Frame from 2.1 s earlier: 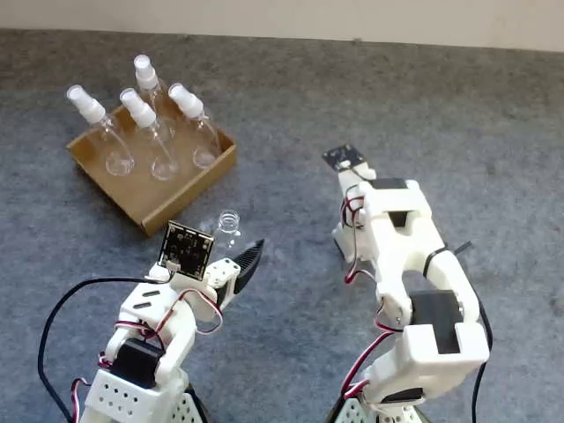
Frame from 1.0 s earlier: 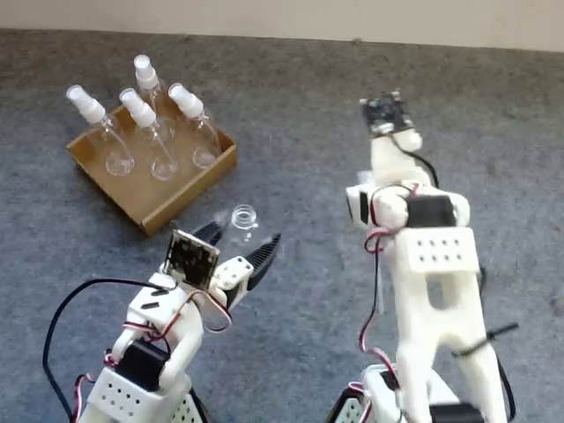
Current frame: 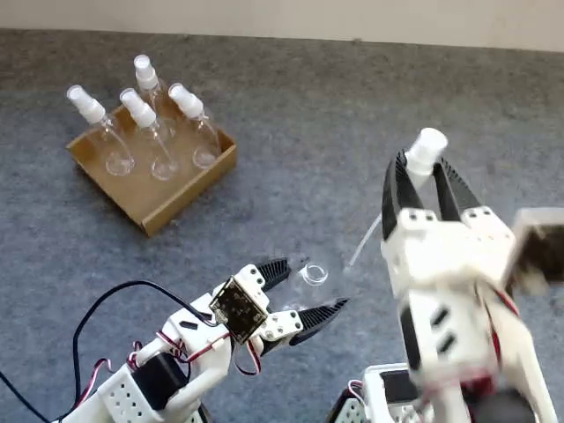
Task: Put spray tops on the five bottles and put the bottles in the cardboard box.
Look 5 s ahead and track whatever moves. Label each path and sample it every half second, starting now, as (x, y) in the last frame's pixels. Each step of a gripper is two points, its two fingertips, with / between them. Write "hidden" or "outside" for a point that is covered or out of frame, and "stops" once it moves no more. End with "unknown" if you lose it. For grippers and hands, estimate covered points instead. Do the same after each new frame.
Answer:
clear plastic bottle: (305, 288) (306, 290) (306, 290) (306, 289) (306, 289) (308, 288) (310, 287) (311, 287) (315, 292) stops
white spray top with tube: (412, 173) (405, 189) (353, 180) (366, 181) (372, 185) (362, 194) (344, 201) (346, 198) (350, 190) (355, 186) (361, 193)
left gripper: (308, 259)/(348, 299) (308, 261)/(348, 300) (308, 261)/(348, 300) (308, 259)/(350, 299) (308, 259)/(350, 299) (308, 257)/(350, 298) (308, 254)/(350, 297) (309, 255)/(352, 297) (312, 259)/(355, 303) (314, 263)/(357, 307) (314, 263)/(357, 307)
right gripper: (401, 151)/(438, 157) (389, 168)/(434, 173) (337, 163)/(376, 163) (351, 159)/(391, 159) (357, 164)/(398, 164) (346, 173)/(385, 172) (325, 182)/(363, 177) (326, 180)/(366, 174) (332, 172)/(373, 167) (337, 166)/(379, 163) (343, 174)/(385, 171)

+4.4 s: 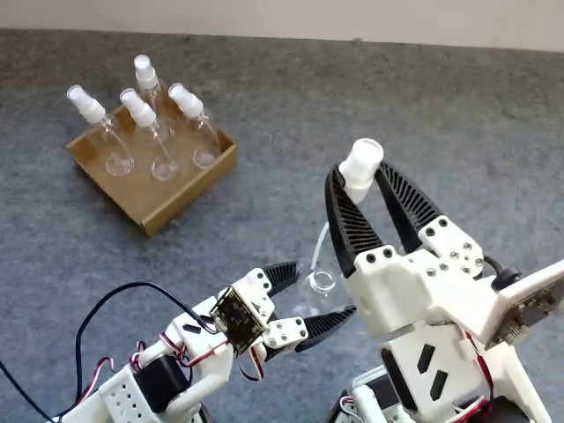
clear plastic bottle: (317, 295) (317, 295) (317, 295) (317, 295) (317, 294) (317, 294) (314, 287) (296, 262) (270, 234) (264, 226) (264, 226)
white spray top with tube: (354, 184) (360, 192) (365, 199) (362, 212) (348, 233) (333, 254) (321, 262) (299, 236) (264, 206) (255, 200) (255, 199)
left gripper: (314, 263)/(357, 307) (314, 263)/(357, 307) (314, 263)/(358, 307) (314, 262)/(358, 306) (313, 261)/(358, 304) (313, 260)/(358, 302) (308, 254)/(355, 294) (283, 230)/(338, 262) (249, 201)/(315, 222) (241, 195)/(308, 213) (241, 195)/(308, 213)
right gripper: (336, 165)/(378, 161) (342, 172)/(384, 170) (348, 180)/(390, 178) (346, 194)/(386, 192) (331, 220)/(368, 213) (316, 245)/(350, 235) (307, 264)/(338, 248) (307, 271)/(335, 249) (302, 272)/(320, 257) (290, 271)/(296, 267) (283, 266)/(289, 263)

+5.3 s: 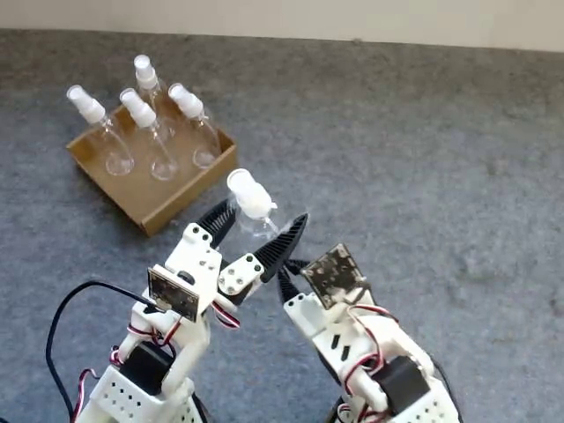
clear plastic bottle: (264, 226) (261, 223) (259, 221) (260, 216) (260, 215) (261, 216) (260, 215) (254, 210) (251, 207) (262, 205) (268, 203)
white spray top with tube: (255, 199) (250, 198) (245, 197) (236, 206) (234, 209) (232, 212) (227, 213) (219, 210) (213, 207) (223, 220) (227, 224)
left gripper: (241, 195)/(308, 213) (235, 194)/(305, 211) (230, 192)/(302, 208) (231, 192)/(302, 208) (231, 192)/(302, 209) (232, 193)/(303, 209) (230, 191)/(301, 207) (222, 187)/(293, 199) (216, 184)/(286, 194) (221, 189)/(290, 202) (227, 191)/(294, 207)
right gripper: (279, 263)/(285, 260) (270, 263)/(275, 258) (260, 262)/(266, 257) (269, 248)/(276, 243) (274, 244)/(280, 240) (283, 240)/(289, 236) (284, 239)/(290, 236) (270, 247)/(276, 243) (258, 253)/(264, 249) (276, 230)/(282, 226) (288, 223)/(294, 219)

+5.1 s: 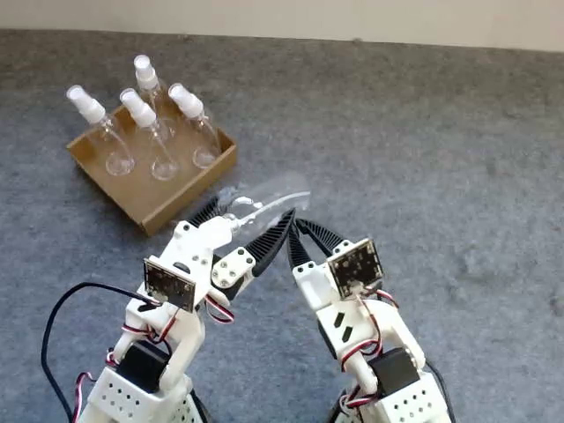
clear plastic bottle: (269, 203) (245, 205) (215, 203) (187, 191) (164, 187) (154, 189) (144, 184) (143, 182) (141, 179) stops
white spray top with tube: (227, 225) (204, 222) (178, 212) (163, 177) (142, 171) (134, 174) (123, 167) (122, 162) (120, 158) (121, 156) (123, 155)
left gripper: (228, 191)/(295, 208) (206, 191)/(271, 205) (174, 188)/(240, 198) (143, 180)/(208, 185) (123, 180)/(184, 186) (115, 182)/(173, 183) (106, 178)/(163, 180) (104, 174)/(160, 174) (103, 169)/(157, 169) (105, 168)/(158, 169) (108, 167)/(159, 168)
right gripper: (290, 222)/(296, 219) (292, 229)/(297, 226) (293, 234)/(299, 232) (293, 234)/(299, 232) (293, 233)/(299, 230) (293, 224)/(299, 221) stops

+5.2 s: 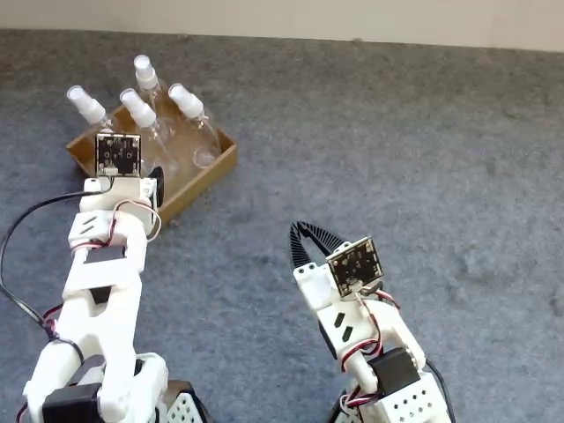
clear plastic bottle: (142, 176) (140, 176) (141, 178) (143, 187) (143, 187) (144, 190) stops
white spray top with tube: (123, 154) (121, 153) (121, 155) (124, 161) (125, 162) (126, 165) stops
left gripper: (108, 166)/(159, 167) (108, 164)/(159, 165) (109, 167)/(160, 168) (113, 175)/(163, 178) (112, 176)/(164, 179) (109, 181)/(168, 185) (109, 181)/(168, 185) (102, 182)/(167, 185) (94, 187)/(164, 191) (102, 198)/(167, 202) (114, 210)/(171, 215)

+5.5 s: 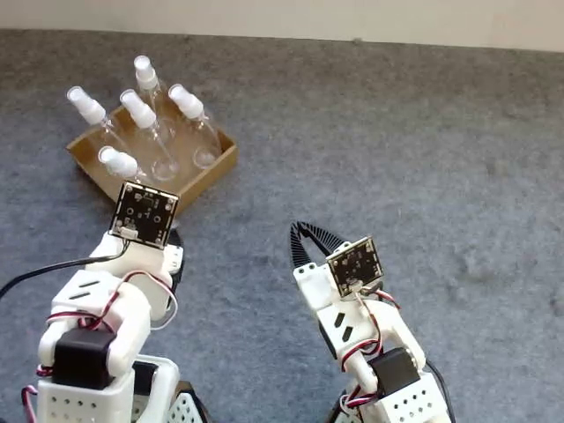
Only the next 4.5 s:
left gripper: (126, 221)/(175, 228) (117, 234)/(159, 239) (126, 255)/(147, 256) (129, 257)/(147, 258) (132, 258)/(146, 261) (140, 261)/(150, 265) (167, 267)/(175, 270) (169, 272)/(176, 274) (165, 273)/(172, 274) (161, 274)/(168, 275)
right gripper: (293, 224)/(299, 221) (315, 216)/(321, 214) (326, 218)/(331, 216) (352, 225)/(357, 224) (378, 233)/(384, 232) (398, 239)/(405, 239) (398, 239)/(405, 239) (398, 239)/(405, 239) (389, 251)/(395, 250) (379, 262)/(385, 262)

